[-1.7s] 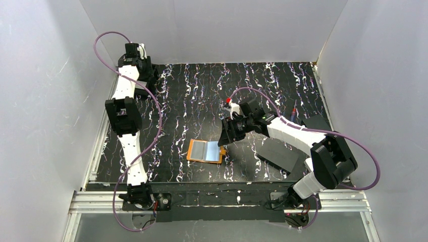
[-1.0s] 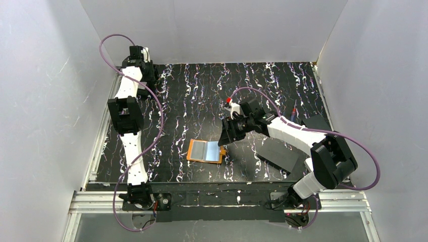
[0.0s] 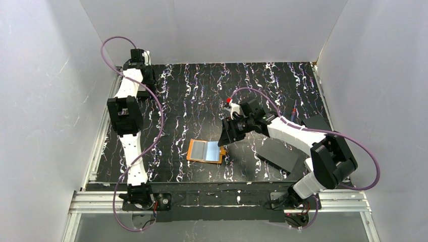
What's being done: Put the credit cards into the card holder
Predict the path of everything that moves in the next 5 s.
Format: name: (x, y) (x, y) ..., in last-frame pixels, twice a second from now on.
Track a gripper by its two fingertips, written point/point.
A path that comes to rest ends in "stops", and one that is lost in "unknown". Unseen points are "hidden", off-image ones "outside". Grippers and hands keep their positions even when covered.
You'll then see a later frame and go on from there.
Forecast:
black card box: (142, 82) (147, 95) (151, 107) (152, 113) (153, 116) (153, 119) (153, 121) (154, 121) (159, 120) (163, 120) (164, 120)
robot's left gripper: (149, 83)/(150, 83) (151, 91)/(153, 91) (156, 107)/(157, 107) (159, 114)/(161, 115) (160, 116)/(161, 117) (159, 121)/(161, 121) (156, 122)/(165, 125) (160, 110)/(174, 108) (169, 112)/(183, 110) (174, 119)/(188, 120) (155, 117)/(172, 113)

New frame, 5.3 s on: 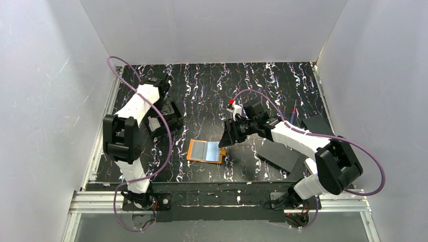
black card box: (165, 120) (164, 120) (164, 120) (164, 120) (162, 121) (161, 122) (160, 123) (158, 124) stops
black credit card: (169, 116) (168, 117) (168, 117) (168, 117) (166, 119) (165, 120) (164, 121) (163, 122) stops
robot's left gripper: (148, 125)/(165, 120) (145, 123)/(163, 120) (145, 125)/(163, 122) (145, 126)/(163, 124) (145, 128)/(159, 126) (146, 127)/(155, 126) (145, 127)/(154, 126) (141, 128)/(151, 126) (143, 127)/(149, 126) stops

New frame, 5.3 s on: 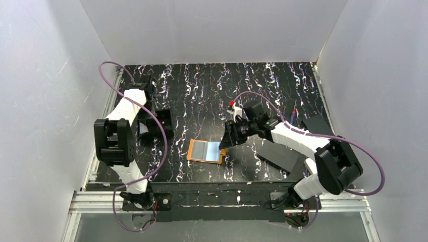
robot's left gripper: (146, 124)/(147, 124) (145, 122)/(145, 122) (143, 116)/(143, 116) (159, 100)/(159, 100) (159, 112)/(159, 111) (138, 122)/(156, 121) (137, 125)/(156, 126) (136, 128)/(154, 129) (140, 128)/(150, 129) (141, 128)/(148, 129) (138, 128)/(146, 129)

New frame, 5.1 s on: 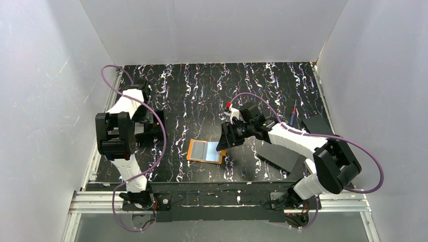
robot's left gripper: (132, 129)/(144, 129) (129, 128)/(139, 128) (132, 129)/(136, 129) (128, 132)/(133, 131) (125, 131)/(135, 129) (133, 127)/(150, 128) (130, 130)/(146, 132) (131, 130)/(140, 132) stops

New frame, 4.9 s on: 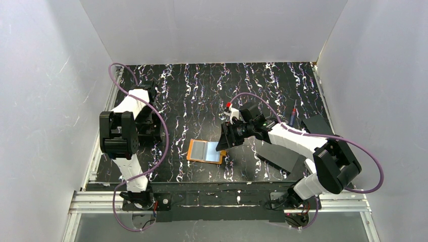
black credit card: (151, 126) (151, 123) hidden hidden (190, 90) (199, 99) (201, 101) (203, 107) (212, 135) (212, 151) (211, 153)
robot's left gripper: (138, 131)/(138, 131) (140, 129)/(140, 129) (138, 116)/(138, 116) (164, 97)/(164, 97) (187, 95)/(187, 95) (195, 105)/(195, 105) (197, 108)/(197, 108) (198, 114)/(198, 114) (193, 139)/(197, 137) (194, 147)/(195, 147) (194, 151)/(195, 150)
robot's right gripper: (216, 149)/(223, 147) (216, 149)/(223, 147) (216, 149)/(224, 147) (210, 140)/(218, 139) (205, 104)/(207, 106) (208, 97)/(206, 99) (208, 100)/(207, 100) (209, 110)/(209, 110) (217, 141)/(217, 141) (216, 151)/(216, 151) (214, 153)/(214, 153)

